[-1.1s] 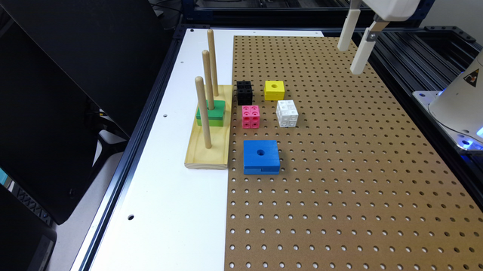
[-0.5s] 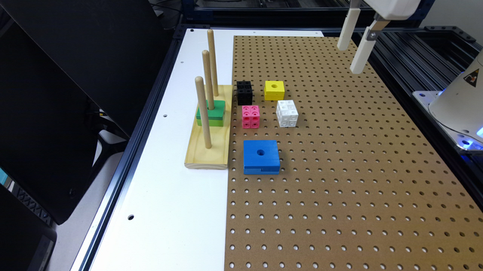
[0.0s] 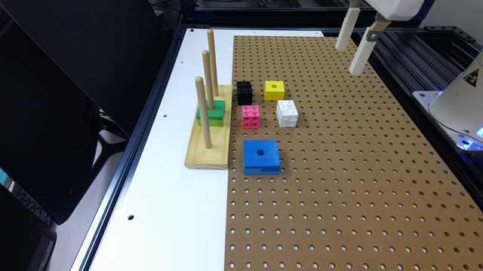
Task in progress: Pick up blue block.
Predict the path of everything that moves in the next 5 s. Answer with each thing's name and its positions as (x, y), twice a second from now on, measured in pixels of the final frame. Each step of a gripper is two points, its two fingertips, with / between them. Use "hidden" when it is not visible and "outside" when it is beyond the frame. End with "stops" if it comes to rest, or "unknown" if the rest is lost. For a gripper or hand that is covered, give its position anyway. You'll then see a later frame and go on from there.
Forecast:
robot gripper: (340, 50)/(355, 74) (339, 50)/(354, 75) (331, 56)/(345, 82) (313, 64)/(325, 92) (298, 73)/(308, 104) (287, 81)/(296, 115) (280, 91)/(288, 126) (276, 109)/(282, 143) (272, 120)/(277, 155) (267, 123)/(271, 157) (266, 133)/(269, 167)

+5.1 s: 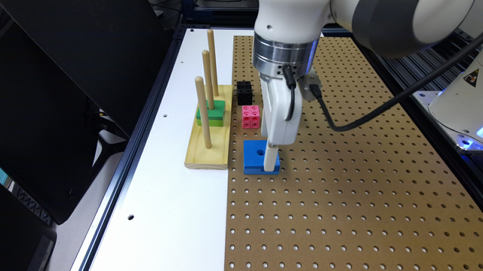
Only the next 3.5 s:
blue square block: (261, 157) (261, 157) (261, 157) (261, 156) (262, 156) (262, 156) (262, 147) (264, 136)
robot gripper: (266, 135)/(269, 170) (262, 135)/(265, 170) (260, 139)/(262, 173) (259, 146)/(259, 178) (257, 149)/(257, 177) (257, 149)/(257, 177) (258, 141)/(258, 168) (259, 129)/(259, 157)

